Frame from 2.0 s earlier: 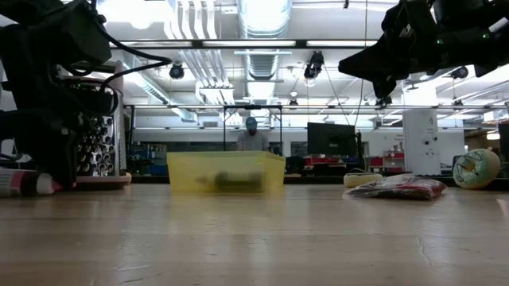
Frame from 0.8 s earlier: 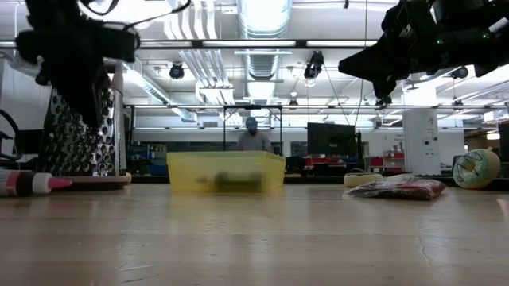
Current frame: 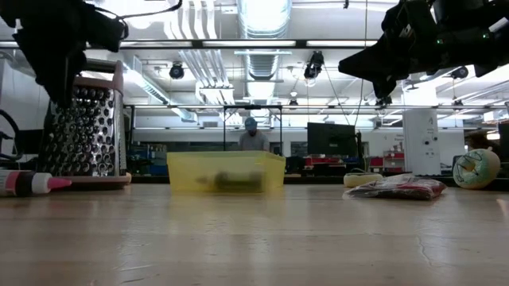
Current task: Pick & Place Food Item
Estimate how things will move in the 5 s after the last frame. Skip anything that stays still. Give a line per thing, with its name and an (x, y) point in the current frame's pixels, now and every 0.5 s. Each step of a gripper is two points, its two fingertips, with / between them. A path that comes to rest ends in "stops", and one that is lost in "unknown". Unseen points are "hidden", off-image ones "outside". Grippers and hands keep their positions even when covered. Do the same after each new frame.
glue bottle with pink nozzle: (16, 184) (16, 184) (13, 184) (11, 184) (14, 183) (33, 171) (97, 116) (163, 81) (210, 88) (221, 115) (221, 143)
robot's left gripper: (66, 111)/(58, 105) (17, 154)/(1, 155) (9, 183)/outside (5, 196)/outside (4, 198)/outside (17, 189)/(10, 190) (87, 129)/(86, 124) (176, 87)/(181, 82) (223, 90)/(230, 87) (225, 123)/(231, 120) (223, 149)/(230, 148)

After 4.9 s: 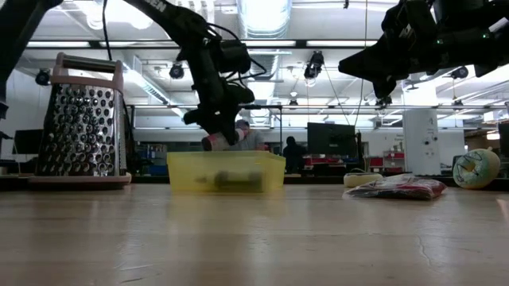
glue bottle with pink nozzle: (222, 140) (220, 156) (218, 170) (218, 177) (216, 178) (208, 178) (204, 178) stops
yellow plastic container: (226, 172) (226, 172) (226, 172) (226, 172) (224, 172) (218, 172) (215, 172) stops
dark cylindrical item: (235, 181) (235, 181) (235, 181) (235, 181) (232, 181) (217, 181) (211, 181) (210, 181) stops
robot's left gripper: (224, 146)/(231, 145) (217, 161)/(226, 160) (214, 172)/(222, 171) (211, 164)/(219, 164) (203, 166)/(212, 166) (193, 181)/(202, 181) (191, 182)/(200, 182) (190, 183)/(200, 183) (189, 182)/(202, 183) (187, 182)/(206, 182) (189, 173)/(208, 172)

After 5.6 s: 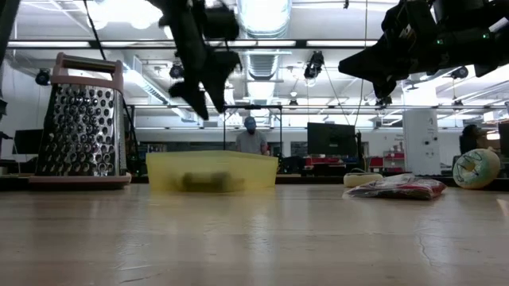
robot's left gripper: (207, 119)/(221, 113) (199, 62)/(210, 54) (172, 58)/(186, 54) (152, 63)/(168, 56) (162, 60)/(175, 51) (169, 56)/(181, 46) (148, 56)/(162, 48) (120, 50)/(136, 46) (101, 42)/(116, 39) (102, 73)/(118, 71) (101, 97)/(118, 94)

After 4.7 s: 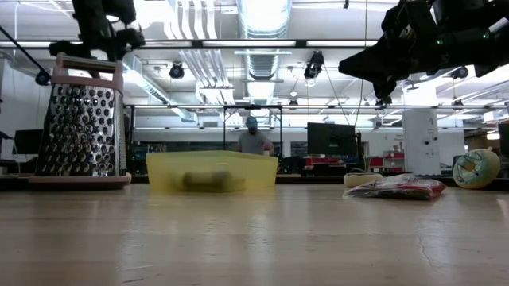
metal box grater with pink trim: (83, 124) (83, 124) (79, 123) (73, 121) (74, 117) (69, 111) (64, 105) stops
robot's left gripper: (100, 87)/(116, 84) (101, 107)/(117, 104) (87, 128)/(106, 126) (85, 139)/(106, 135) (106, 138)/(126, 131) (121, 132)/(141, 122) (107, 126)/(126, 119) (101, 130)/(117, 124) (114, 128)/(130, 121) (124, 121)/(140, 114) (66, 130)/(88, 127)

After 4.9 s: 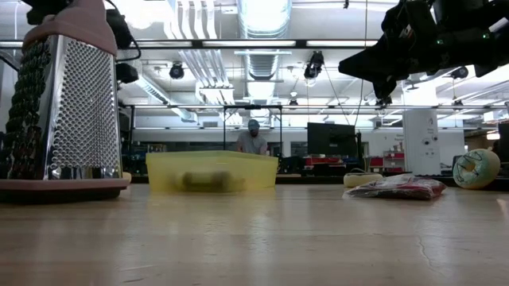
metal box grater with pink trim: (63, 104) (63, 104) (56, 99) (50, 91) (48, 90) (48, 90) (48, 90) (48, 90) (43, 88) (37, 86) (29, 84)
robot's left gripper: (89, 132)/(109, 127) (50, 138)/(75, 135) (93, 152)/(118, 143) (148, 149)/(171, 135) (191, 150)/(208, 135) (208, 111)/(222, 100) (197, 118)/(210, 111) (210, 103)/(220, 95) (243, 42)/(246, 29) (196, 31)/(199, 18) outside

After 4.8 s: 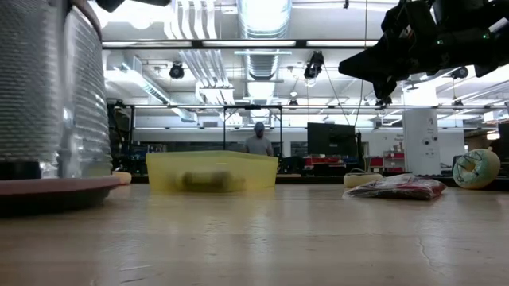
metal box grater with pink trim: (33, 84) (21, 84) (14, 85) (13, 88) (25, 94) (37, 100) (41, 103) stops
robot's left gripper: (169, 2)/outside outside outside outside (42, 59)/outside (73, 95)/(48, 109) (62, 66)/(25, 71) outside outside outside outside

